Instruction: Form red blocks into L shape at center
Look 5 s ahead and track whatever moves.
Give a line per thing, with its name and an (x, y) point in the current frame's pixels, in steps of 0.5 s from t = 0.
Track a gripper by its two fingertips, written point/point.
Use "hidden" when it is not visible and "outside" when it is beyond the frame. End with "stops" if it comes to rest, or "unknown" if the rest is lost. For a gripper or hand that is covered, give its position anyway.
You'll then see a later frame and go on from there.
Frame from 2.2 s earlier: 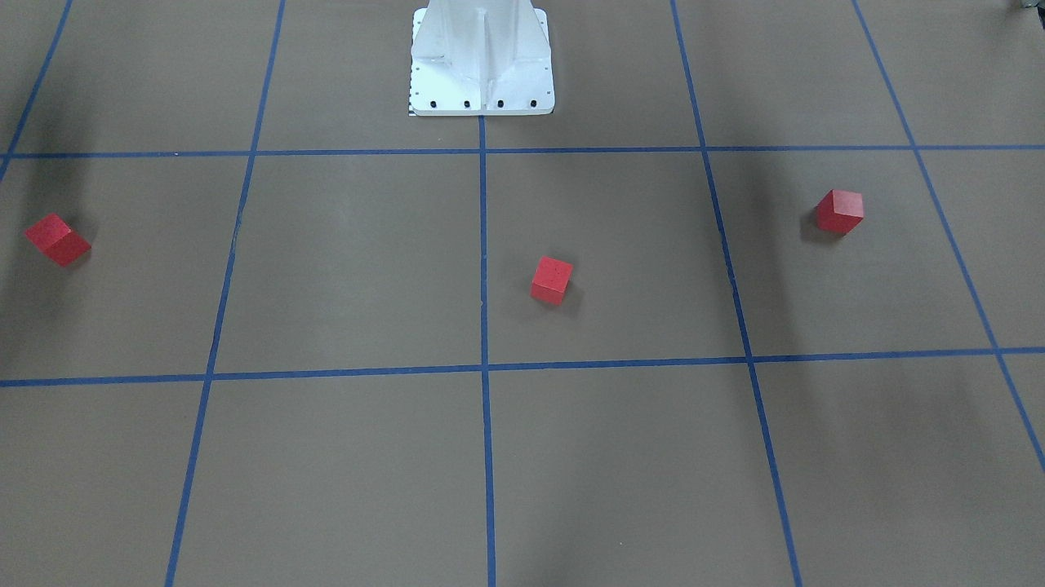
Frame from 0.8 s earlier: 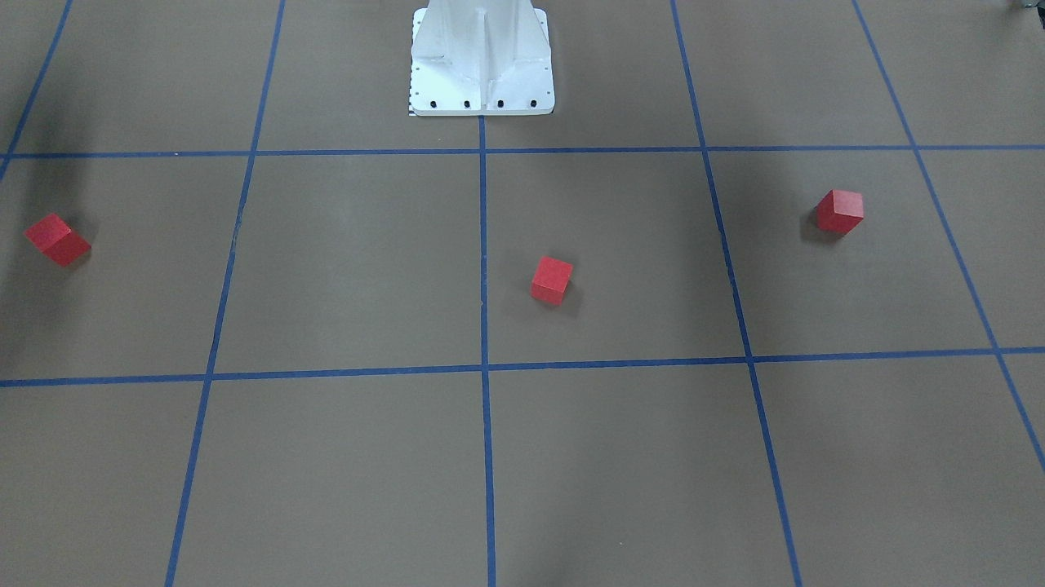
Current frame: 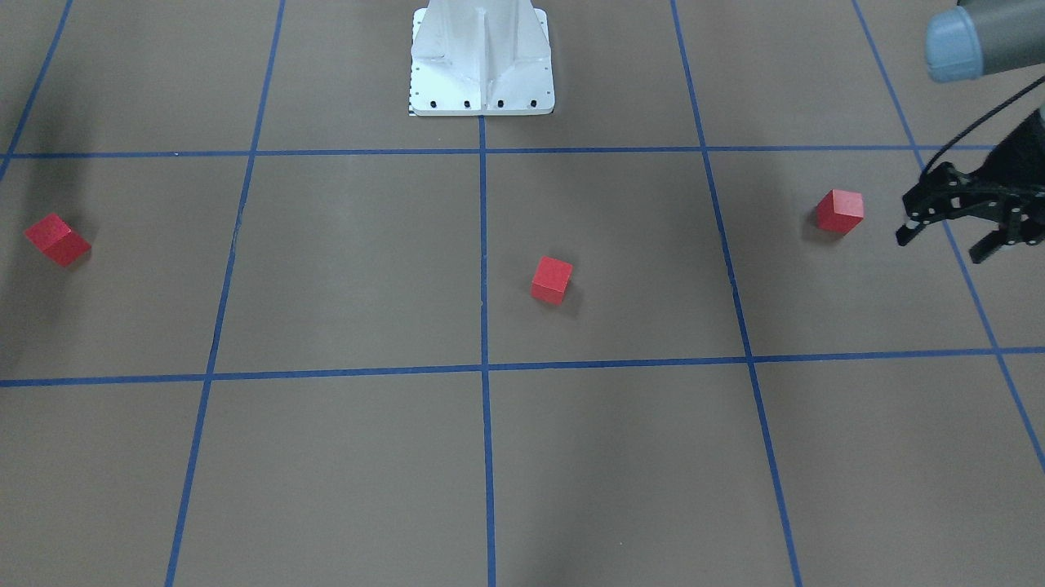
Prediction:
red block: (552, 280) (552, 280) (552, 280) (552, 280) (552, 280) (552, 280) (552, 280) (552, 280) (541, 279) (510, 289) (475, 304)
robot's left gripper: (971, 260)/(901, 242) (788, 247)/(723, 234) (667, 257)/(605, 248) (611, 277)/(552, 269) (592, 284)/(535, 275) (590, 286)/(534, 278) (577, 281)/(522, 271) (577, 286)/(523, 277) (558, 286)/(524, 281) (531, 285)/(498, 283) (490, 306)/(456, 309)

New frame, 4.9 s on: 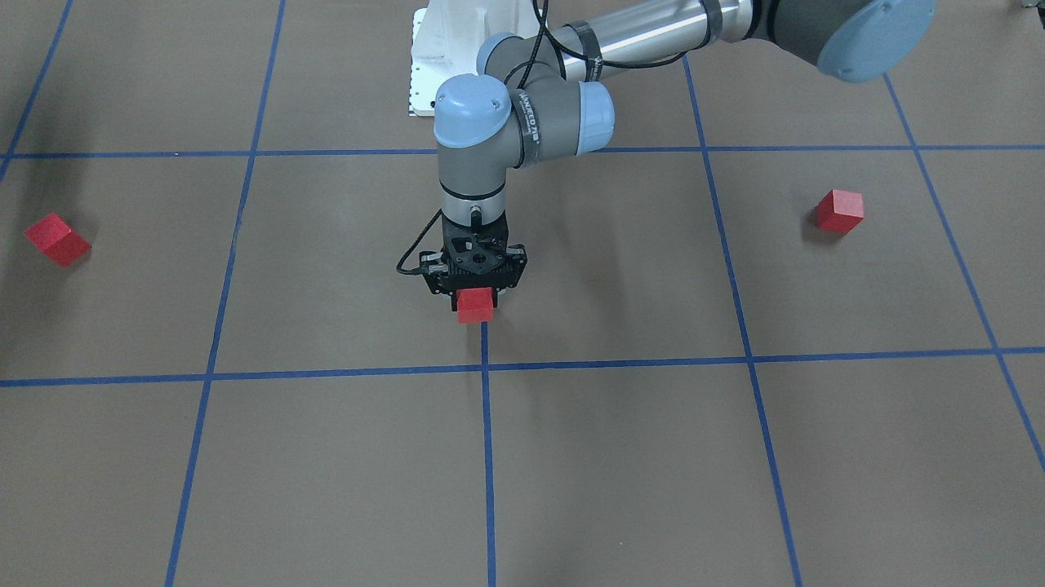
red block: (475, 303) (476, 310) (480, 314) (486, 316) stops
robot's left gripper: (493, 303)/(459, 306) (491, 314)/(457, 315) (498, 316)/(464, 318) (505, 319)/(471, 320) (513, 319)/(467, 321) (518, 321)/(455, 323) (581, 319)/(514, 321) (662, 315)/(595, 321) (675, 316)/(610, 323) stops
robot's right gripper: outside outside outside outside outside outside outside (24, 225)/outside (59, 227)/outside (73, 228)/(15, 259) (78, 220)/(23, 250)

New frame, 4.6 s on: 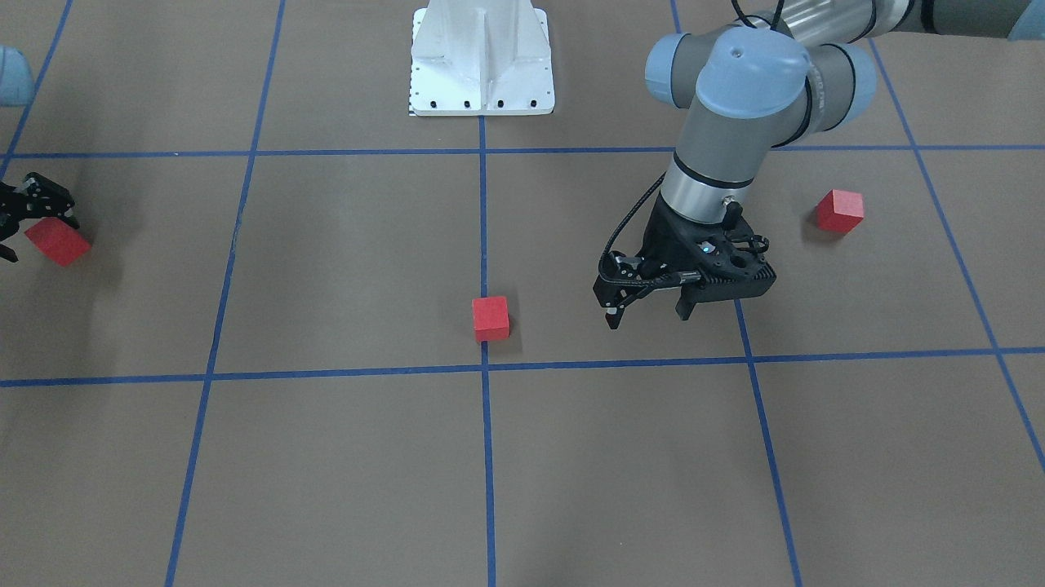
red block: (57, 240) (57, 240) (57, 240) (63, 239) (77, 238) (153, 233) (301, 222) (402, 233) (473, 254) (486, 271) (488, 284)
robot's left gripper: (677, 316)/(612, 323) (675, 316)/(611, 323) (675, 316)/(611, 323) (679, 315)/(616, 323) (687, 315)/(624, 321) (774, 313)/(708, 314) (871, 315)/(802, 313) (928, 311)/(857, 308) (938, 311)/(867, 308) stops
robot's right gripper: (74, 227)/(17, 257) (80, 218)/(26, 248) (80, 217)/(27, 246) (73, 225)/(33, 246) (85, 226)/(54, 243) (141, 223)/(107, 241) (316, 207)/(281, 220) (453, 209)/(418, 216) (495, 242)/(461, 246) (508, 267)/(475, 270) (503, 274)/(471, 276)

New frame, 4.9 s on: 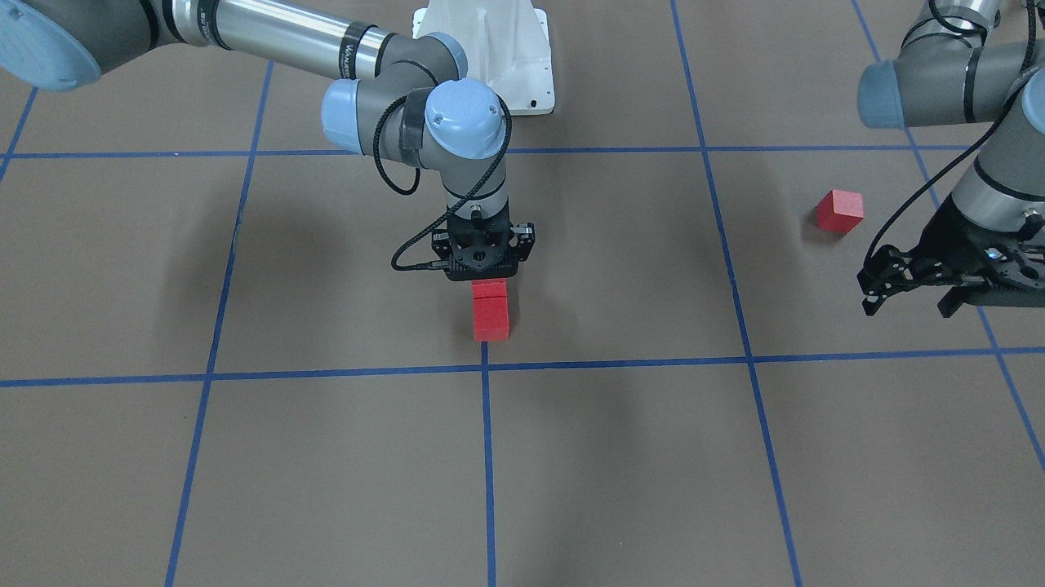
robot's left gripper: (938, 313)/(867, 310) (939, 314)/(868, 311) (938, 315)/(868, 313) (939, 315)/(868, 313) (940, 316)/(869, 313) (939, 319)/(869, 316) (943, 302)/(876, 299) (951, 259)/(891, 256) (910, 234)/(857, 233) (891, 222)/(839, 222) (880, 215)/(829, 214)
robot's right gripper: (504, 273)/(471, 276) (501, 275)/(470, 278) (497, 277)/(465, 279) (495, 280)/(463, 282) (500, 279)/(462, 282) (512, 277)/(455, 281) (504, 288)/(443, 292) (423, 316)/(358, 319) (295, 340)/(224, 348) (258, 339)/(186, 350) (255, 339)/(183, 350)

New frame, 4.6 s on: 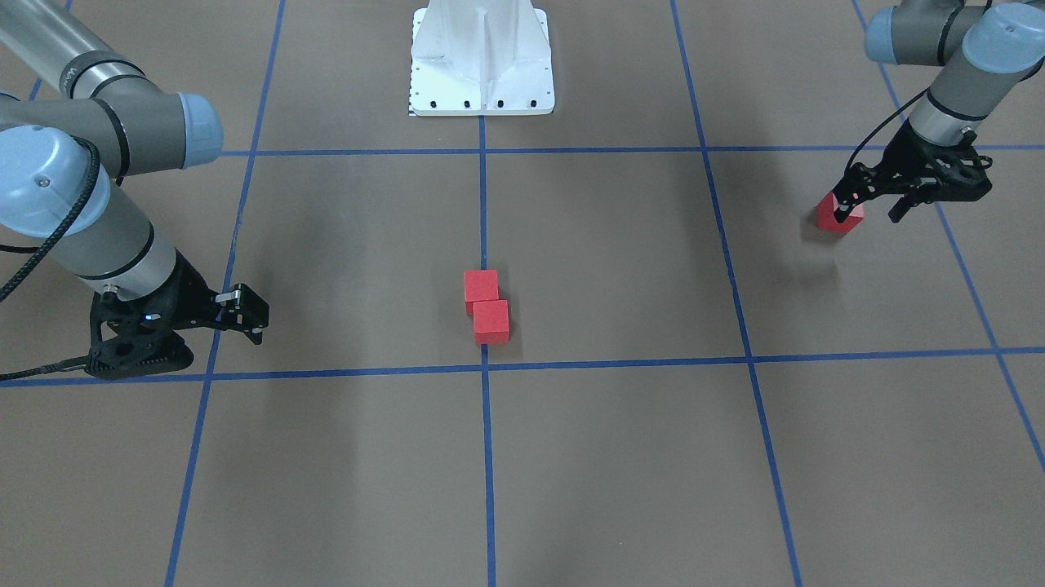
red block: (839, 212) (839, 212) (839, 212) (839, 212) (839, 212) (840, 212) (839, 213) (815, 222) (792, 232) (743, 257) (689, 284)
robot's left gripper: (889, 220)/(838, 219) (879, 214)/(828, 212) (876, 209)/(825, 208) (870, 208)/(820, 206) (872, 212)/(822, 212) (870, 215)/(822, 214) (857, 218)/(824, 217) (848, 216)/(818, 216) (811, 232)/(783, 238) (742, 262)/(724, 282) (673, 289)/(662, 316)

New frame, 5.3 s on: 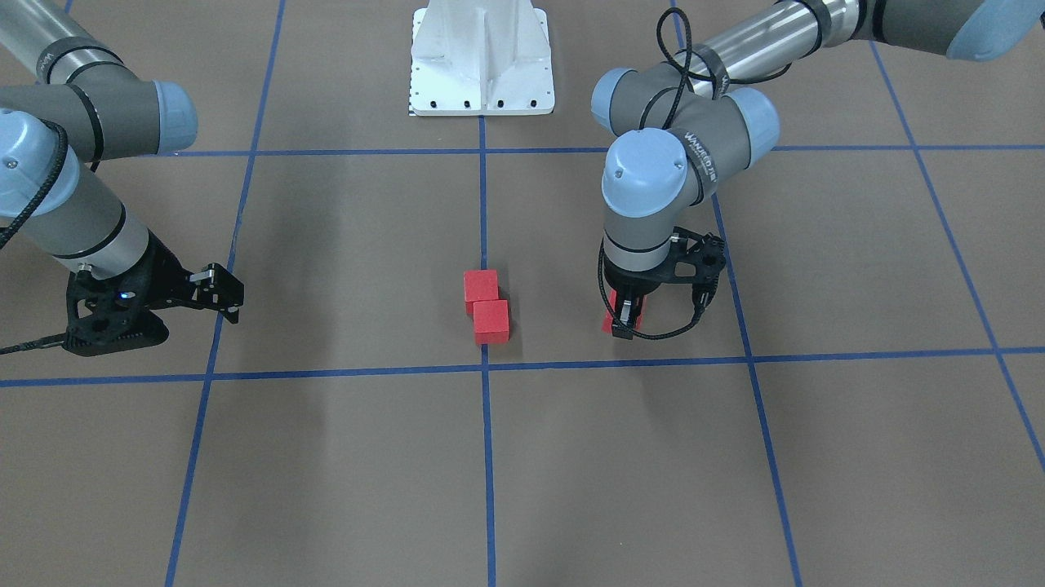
red block: (622, 315) (586, 318) (559, 320) (551, 321) (543, 320) (537, 318) (530, 315) stops
robot's left gripper: (634, 301)/(627, 331) (591, 304)/(588, 335) (564, 305)/(564, 336) (554, 305)/(555, 337) (544, 306)/(546, 337) (537, 299)/(539, 329) (536, 299)/(538, 330) (532, 300)/(533, 331) stops
robot's right gripper: (234, 319)/(165, 331) (229, 309)/(159, 321) (223, 296)/(154, 309) (225, 292)/(155, 305) (226, 290)/(157, 303) stops

